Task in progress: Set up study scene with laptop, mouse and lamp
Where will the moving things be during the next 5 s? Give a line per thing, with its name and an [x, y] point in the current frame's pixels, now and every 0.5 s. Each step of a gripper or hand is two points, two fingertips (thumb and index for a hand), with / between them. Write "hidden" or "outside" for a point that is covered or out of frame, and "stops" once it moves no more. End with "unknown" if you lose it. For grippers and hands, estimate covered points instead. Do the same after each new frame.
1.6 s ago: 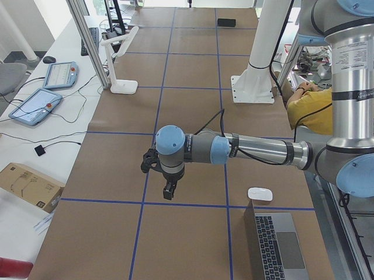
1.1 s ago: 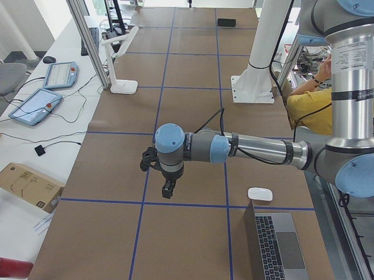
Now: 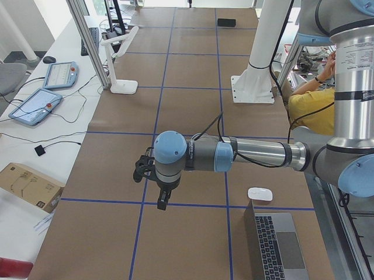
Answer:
grey laptop: [273, 248] [273, 248] [273, 248] [273, 248] [273, 248] [273, 248] [273, 248] [273, 248] [273, 248] [269, 247] [263, 246]
person's hand: [333, 60]/[334, 52] [335, 60]/[336, 53] [337, 60]/[338, 53] [338, 60]/[340, 54] [339, 60]/[340, 54] [339, 61]/[341, 55] [340, 63]/[341, 57] stops
robot's left gripper: [164, 205]/[171, 183] [174, 239]/[175, 211] [210, 247]/[200, 221] [241, 231]/[220, 212] [264, 228]/[239, 217] [271, 229]/[247, 222] [269, 237]/[248, 232] [268, 240]/[251, 236] [266, 246]/[251, 243] [259, 246]/[256, 246] [256, 245]/[255, 245]

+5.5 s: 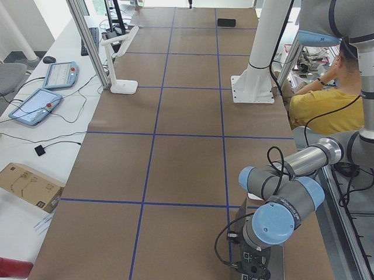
grey laptop: [257, 245] [222, 237] [189, 224] [177, 176] [166, 129] [164, 108] [167, 100] [169, 93] [168, 94] [166, 94] [165, 94]
person's hand: [339, 62]/[340, 57] [337, 63]/[338, 57] [335, 63]/[337, 58] [336, 63]/[338, 58] [337, 64]/[339, 59] [328, 70]/[331, 66] [315, 79]/[319, 77] [306, 86]/[311, 85] [307, 87]/[313, 85] stops
robot's left gripper: [242, 245]/[240, 244] [216, 237]/[214, 237] [174, 200]/[173, 199] [149, 144]/[148, 144] [144, 95]/[143, 95] [157, 75]/[156, 75] [161, 66]/[161, 65] [157, 66]/[156, 66] [158, 68]/[157, 68] [154, 71]/[154, 71] [153, 73]/[152, 73]

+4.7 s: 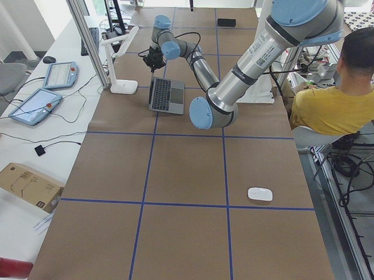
person's hand: [309, 87]/[314, 85] [310, 87]/[315, 85] [311, 87]/[316, 86] [311, 87]/[317, 86] [311, 87]/[317, 85] [311, 87]/[317, 85] outside outside outside [317, 86]/[322, 85] [317, 86]/[322, 85]
robot's left gripper: [153, 73]/[152, 72] [153, 74]/[152, 73] [151, 74]/[151, 74] [152, 77]/[149, 77] [158, 76]/[144, 72] [166, 70]/[151, 64] [178, 81]/[166, 71] [179, 111]/[173, 96] [171, 158]/[172, 140] [173, 199]/[176, 177] [180, 208]/[182, 185]
robot's right gripper: [192, 12]/[192, 8] [192, 13]/[192, 8] [193, 13]/[192, 8] [193, 13]/[192, 8] [193, 13]/[192, 8] [193, 13]/[192, 8] [193, 13]/[192, 8] [192, 12]/[191, 7] [191, 11]/[190, 7] [193, 11]/[192, 6] [195, 6]/[197, 2]

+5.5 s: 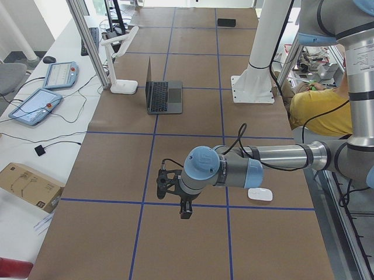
person's hand: [317, 86]/[323, 86] [315, 87]/[321, 86] [313, 87]/[319, 86] [311, 87]/[317, 86] [309, 88]/[315, 87] stops
robot's left gripper: [182, 212]/[183, 189] [185, 215]/[185, 191] [191, 220]/[189, 196] [195, 228]/[193, 204] stops
robot's right gripper: [197, 3]/outside outside [199, 1]/outside [205, 4]/[214, 2] [210, 9]/[219, 7] [214, 16]/[222, 12] [216, 19]/[223, 16] [217, 21]/[224, 17] stops

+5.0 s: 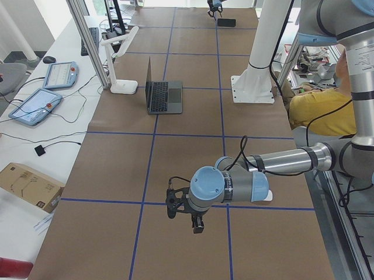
black mouse pad: [226, 23] [226, 23] [226, 23] [224, 23] [221, 23] [208, 21] [191, 18] [177, 19] [165, 24] [167, 32] [170, 41]
robot's right gripper: [216, 22]/[222, 19] [218, 22]/[223, 19] [219, 21]/[222, 20] [219, 20]/[219, 20] [216, 19]/[216, 19] [207, 14]/[207, 14] [192, 9]/[192, 9] [177, 6]/[177, 6] [168, 13]/[168, 13] [165, 27]/[166, 27] [169, 37]/[169, 37]

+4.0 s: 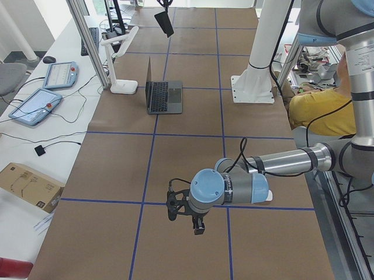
black mouse pad: [164, 24] [167, 33] [171, 42] [174, 50] [177, 58] [178, 64] [177, 67] [176, 69] stops
robot's left gripper: [195, 227]/[193, 203] [196, 227]/[193, 203] [195, 227]/[193, 203] [195, 226]/[192, 202] [193, 222]/[191, 198] [192, 219]/[191, 196] [192, 217]/[190, 193] [193, 217]/[192, 194] [194, 218]/[192, 194] [193, 218]/[192, 194] [191, 216]/[190, 192]
robot's right gripper: [167, 14]/[167, 14] [165, 28]/[165, 28] [169, 38]/[169, 38] [179, 40]/[179, 40] [181, 52]/[181, 52] [172, 57]/[172, 57] [166, 63]/[166, 63] [166, 67]/[166, 67] [162, 66]/[170, 66] [160, 61]/[170, 58] [162, 51]/[166, 46]

